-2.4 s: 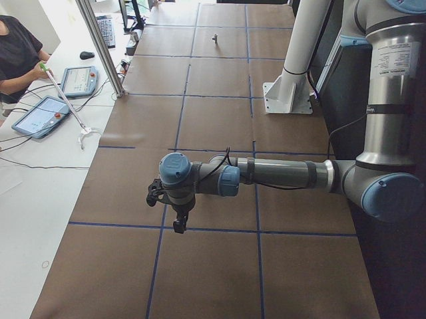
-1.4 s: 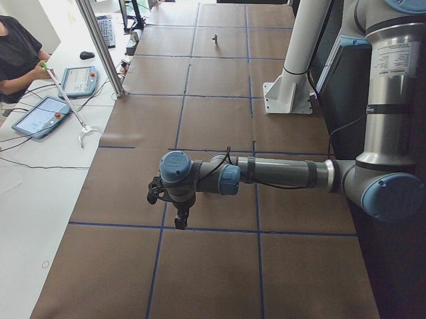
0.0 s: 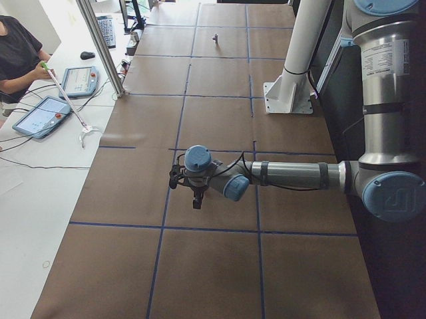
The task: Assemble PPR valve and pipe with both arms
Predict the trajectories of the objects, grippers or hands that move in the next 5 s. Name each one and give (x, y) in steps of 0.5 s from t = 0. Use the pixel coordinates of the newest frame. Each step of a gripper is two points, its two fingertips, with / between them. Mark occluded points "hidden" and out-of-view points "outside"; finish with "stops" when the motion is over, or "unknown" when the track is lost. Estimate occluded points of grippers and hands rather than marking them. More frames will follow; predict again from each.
white and brass PPR valve: hidden hidden hidden (201, 178) (201, 178) (200, 178) (199, 170) (198, 154) (206, 122) (214, 92) (215, 90)
robot's left gripper: (199, 204)/(202, 184) (203, 182)/(203, 164) (202, 181)/(202, 163) (201, 182)/(202, 166) (201, 182)/(202, 166) (201, 178)/(202, 170) (200, 175)/(201, 167) (197, 152)/(198, 145) (205, 111)/(206, 105) (215, 92)/(216, 87) (218, 88)/(219, 83)

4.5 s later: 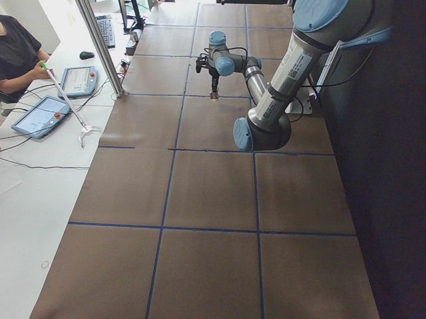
robot's left gripper: (215, 92)/(216, 87) (218, 88)/(219, 83) (217, 87)/(218, 82) (216, 88)/(217, 83) (215, 89)/(217, 84) (216, 89)/(217, 84) (216, 90)/(218, 83) (215, 86)/(218, 77) (213, 85)/(216, 74) (213, 88)/(216, 78) (214, 89)/(216, 78)
robot's right gripper: (223, 6)/(220, 2) (223, 6)/(220, 2) (224, 6)/(220, 2) (224, 6)/(220, 2) (224, 6)/(220, 2) (224, 6)/(220, 2) (224, 6)/(220, 2) (223, 10)/(220, 6) (220, 23)/(218, 19) (216, 36)/(215, 30) (218, 40)/(217, 35)

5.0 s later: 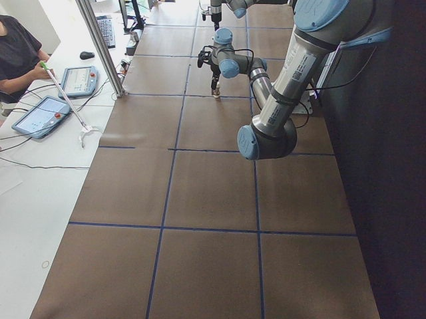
robot's right gripper: (218, 40)/(217, 35) (217, 42)/(216, 37) (217, 41)/(217, 39) (213, 41)/(213, 40) (213, 54)/(214, 53) (215, 70)/(217, 69) (215, 78)/(217, 76) (216, 80)/(218, 78) stops

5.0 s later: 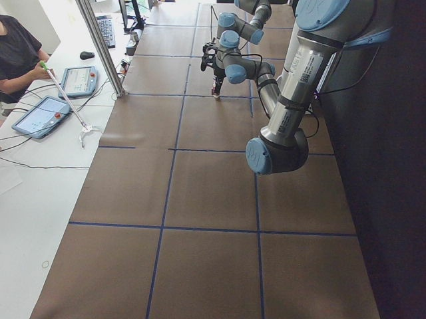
robot's left gripper: (216, 93)/(219, 81) (216, 93)/(219, 81) (217, 94)/(220, 82) (217, 111)/(220, 99) (210, 138)/(216, 126) (204, 162)/(213, 148) (196, 200)/(208, 182) (197, 211)/(207, 191) (200, 220)/(208, 198) (208, 228)/(214, 204) (204, 226)/(210, 202)
robot's right gripper: (217, 82)/(219, 80) (216, 83)/(220, 79) (215, 80)/(220, 75) (216, 56)/(222, 53) (215, 32)/(219, 27) (218, 13)/(219, 8) (222, 2)/outside (226, 1)/outside stops

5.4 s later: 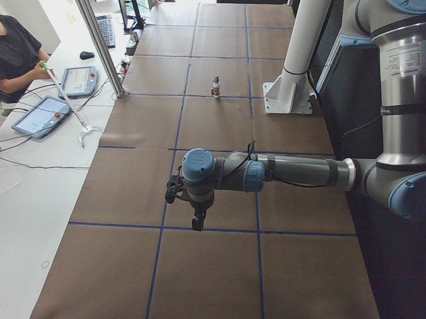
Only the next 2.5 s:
robot's left gripper: (201, 227)/(207, 203) (204, 236)/(210, 212) (209, 237)/(213, 213) (207, 235)/(212, 211) (209, 232)/(214, 209) (210, 230)/(215, 207)

